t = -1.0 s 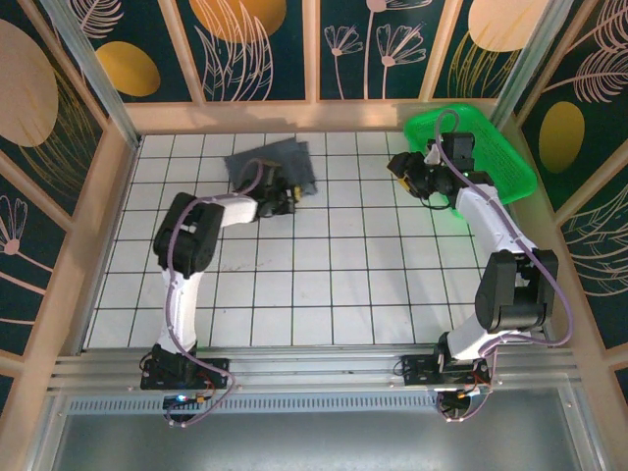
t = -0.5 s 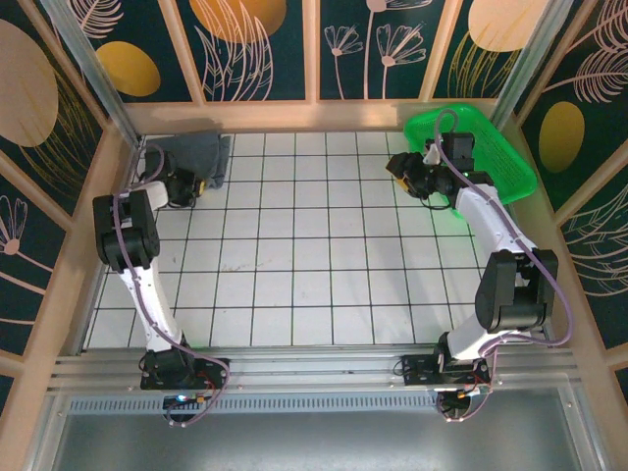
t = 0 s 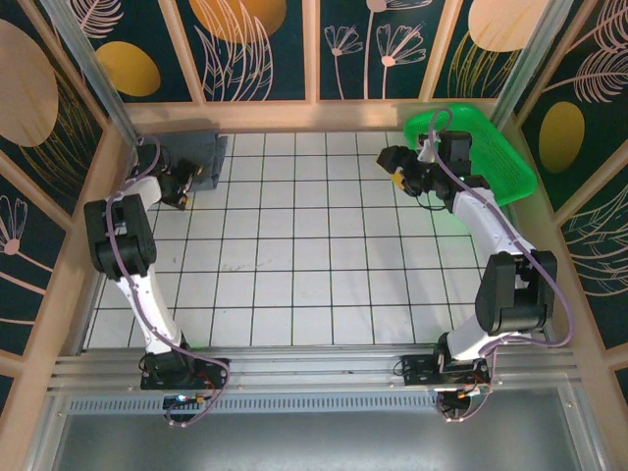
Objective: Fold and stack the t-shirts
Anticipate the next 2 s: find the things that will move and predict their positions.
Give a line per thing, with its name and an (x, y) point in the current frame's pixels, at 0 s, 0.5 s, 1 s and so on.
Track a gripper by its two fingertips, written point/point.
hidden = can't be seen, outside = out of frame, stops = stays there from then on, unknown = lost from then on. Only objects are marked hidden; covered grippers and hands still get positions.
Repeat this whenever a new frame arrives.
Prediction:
robot's left gripper: (188, 197)/(198, 172) (161, 187)/(176, 155) (147, 240)/(178, 220) (161, 218)/(194, 207) (157, 224)/(191, 213)
robot's right gripper: (376, 160)/(390, 175) (389, 138)/(408, 157) (424, 213)/(458, 224) (434, 213)/(467, 224) (429, 212)/(463, 219)

